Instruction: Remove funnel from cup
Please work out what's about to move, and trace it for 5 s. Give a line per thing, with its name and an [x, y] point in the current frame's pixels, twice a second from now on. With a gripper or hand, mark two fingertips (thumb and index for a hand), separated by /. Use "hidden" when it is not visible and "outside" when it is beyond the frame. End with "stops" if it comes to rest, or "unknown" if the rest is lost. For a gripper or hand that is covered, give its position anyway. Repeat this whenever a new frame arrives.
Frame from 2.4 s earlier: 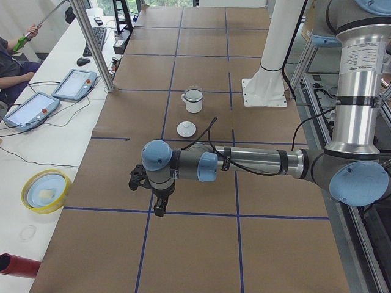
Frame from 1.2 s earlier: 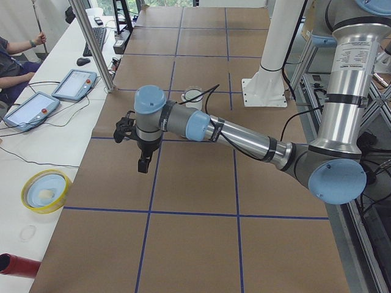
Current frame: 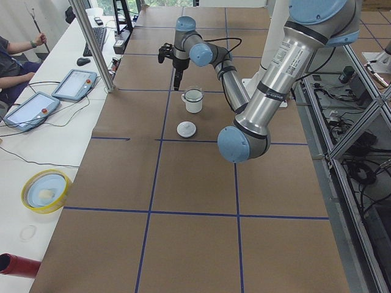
clear funnel: [194, 94] [194, 94] [194, 94] [194, 94] [194, 94] [194, 93] [195, 88] [189, 79] [176, 83] [161, 100] [147, 116]
robot's left gripper: [176, 90]/[180, 79] [184, 88]/[185, 77] [189, 90]/[190, 81] [195, 93]/[196, 86] [196, 91]/[197, 88] [195, 90]/[195, 88] [197, 84]/[197, 84] [189, 71]/[189, 70] [173, 71]/[173, 70] [152, 86]/[152, 85] [144, 107]/[144, 106]

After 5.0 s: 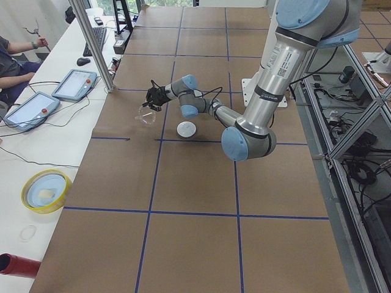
human hand on the left: [31, 73]/[35, 75] [31, 73]/[35, 75] [31, 73]/[35, 75] [31, 73]/[35, 75] [31, 73]/[35, 75] [31, 73]/[35, 75] [31, 73]/[35, 75] [31, 73]/[35, 75] [31, 73]/[35, 75] [31, 73]/[35, 75] [24, 64]/[28, 66]
robot's left gripper: [144, 106]/[144, 106] [148, 111]/[147, 110] [148, 113]/[145, 105] [150, 109]/[145, 94] [169, 108]/[165, 94] [181, 118]/[180, 105] [182, 127]/[182, 116] [182, 128]/[182, 118] [183, 129]/[183, 119] [186, 130]/[185, 122] [188, 129]/[187, 122]

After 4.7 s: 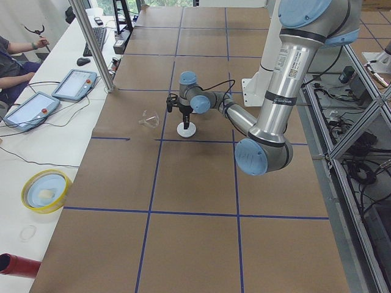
white round lid: [186, 129] [186, 129] [186, 129] [186, 129] [186, 129] [186, 129] [186, 129] [186, 129] [186, 128] [185, 127] [179, 107]
long reacher tool: [39, 35] [31, 39] [23, 43] [18, 44] [16, 43] [13, 42] [15, 53] stops
human hand on the right: [43, 38]/[47, 40] [30, 37]/[34, 39] [16, 35]/[20, 38] [10, 34]/[14, 38] [10, 34]/[14, 38] [10, 34]/[15, 39] [9, 43]/[14, 46] stops
human hand on the left: [31, 73]/[35, 75] [19, 58]/[24, 60] [8, 42]/[13, 46] [3, 35]/[8, 39] [4, 36]/[9, 40] [5, 37]/[10, 40] [3, 45]/[8, 48] stops
robot's left gripper: [186, 130]/[186, 122] [188, 129]/[188, 123] [188, 128]/[188, 122] [188, 128]/[188, 122] [188, 128]/[188, 122] [188, 129]/[187, 123] [187, 128]/[187, 123] [187, 129]/[186, 123] [186, 129]/[186, 124] [185, 126]/[185, 122] [179, 107]/[178, 103]

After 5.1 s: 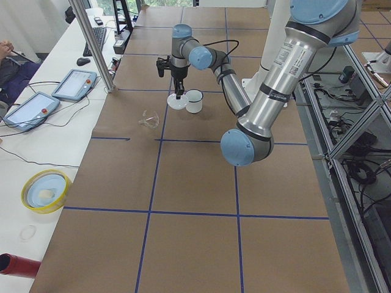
white round lid: [177, 101] [185, 97] [193, 92] stops
robot's left gripper: [179, 100]/[178, 96] [186, 87]/[185, 83] [194, 89]/[192, 86] [195, 91]/[194, 88] stops

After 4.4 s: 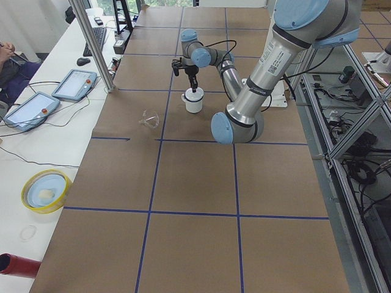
robot's left gripper: [195, 93]/[193, 89] [195, 94]/[193, 88] [194, 94]/[191, 84] [184, 93]/[182, 81] [154, 110]/[159, 97] [144, 172]/[153, 155] [164, 210]/[170, 189] [171, 219]/[175, 197] stops

